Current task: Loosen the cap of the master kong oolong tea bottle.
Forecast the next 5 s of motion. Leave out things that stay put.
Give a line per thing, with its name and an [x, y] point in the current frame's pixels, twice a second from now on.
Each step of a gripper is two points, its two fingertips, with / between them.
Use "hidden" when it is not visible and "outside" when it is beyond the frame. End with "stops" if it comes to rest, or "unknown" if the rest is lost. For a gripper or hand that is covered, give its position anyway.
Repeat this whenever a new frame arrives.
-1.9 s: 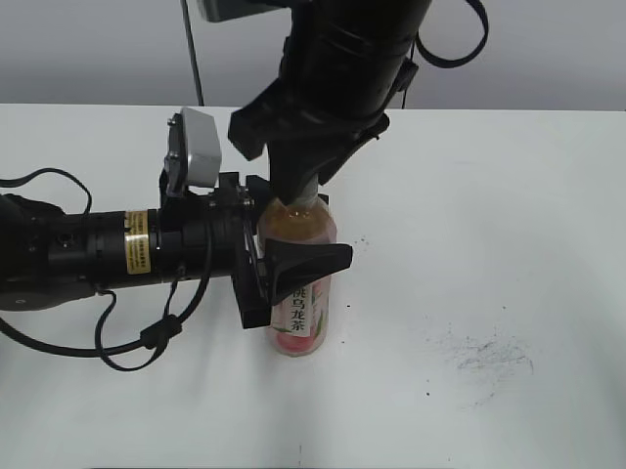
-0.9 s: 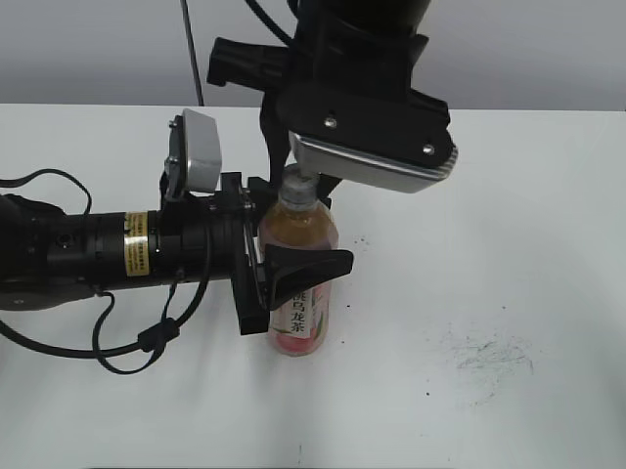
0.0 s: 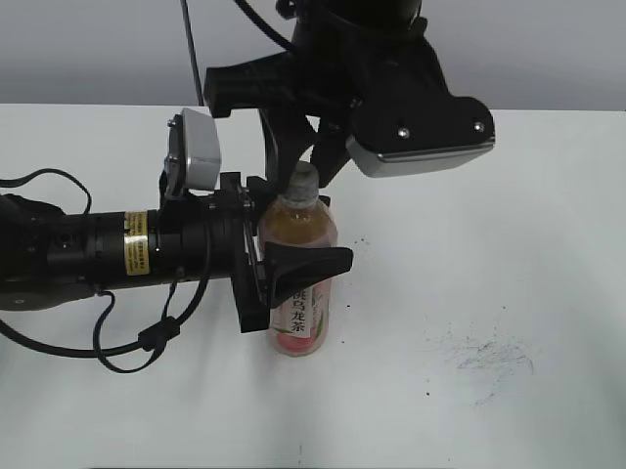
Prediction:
robot's right gripper: [306, 174]/[274, 180] [307, 178]/[273, 180] [304, 188]/[257, 174] [297, 205]/[249, 149] [273, 196]/[300, 149] [252, 176]/[311, 169] [263, 189]/[316, 182] [283, 193]/[306, 176] [306, 196]/[282, 172] [310, 184]/[275, 181] [311, 177]/[278, 183]

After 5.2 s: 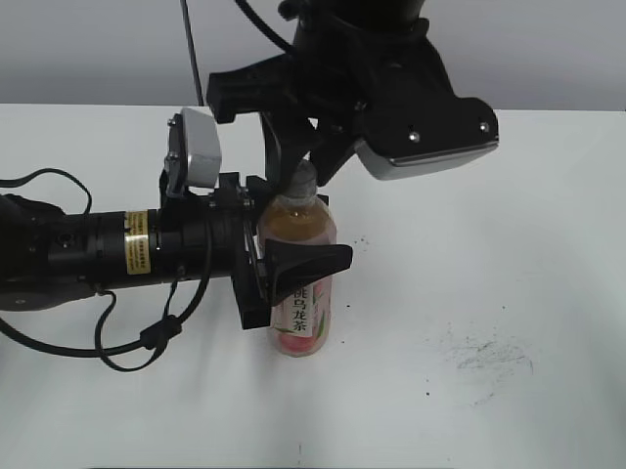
grey bottle cap: [298, 179] [298, 179] [302, 166] [340, 156] [401, 156] [439, 245] [450, 300] [440, 329] stops
robot's right gripper: [311, 176]/[280, 183] [306, 173]/[277, 183] [309, 169]/[280, 180] [324, 144]/[293, 152] [412, 159]/[380, 149] [443, 240]/[431, 218] [455, 354]/[464, 336] [432, 345]/[454, 320] [447, 328]/[482, 299] [448, 291]/[487, 264] [450, 294]/[489, 267]

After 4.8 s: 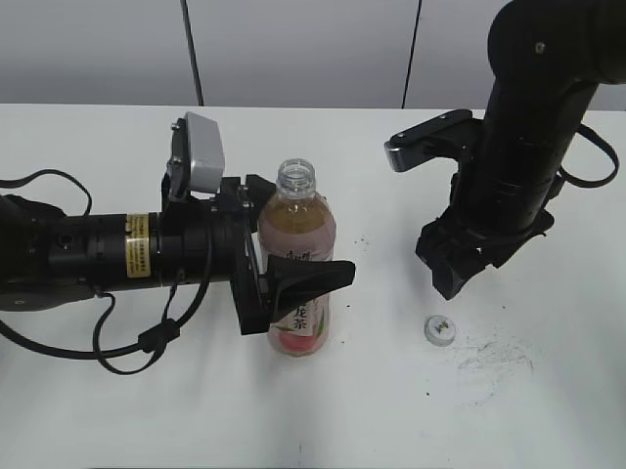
robot's left gripper: [334, 216]/[351, 263] [328, 182]/[350, 227] [322, 123]/[347, 173] [305, 59]/[335, 115] [221, 20]/[264, 77] [76, 88]/[138, 99] outside/[2, 195] outside stops
robot's right gripper: [449, 293]/[489, 266] [451, 295]/[490, 268] [453, 297]/[492, 270] [457, 302]/[497, 274] [463, 304]/[502, 276] [466, 304]/[504, 274] [500, 263]/[545, 231] outside outside stops

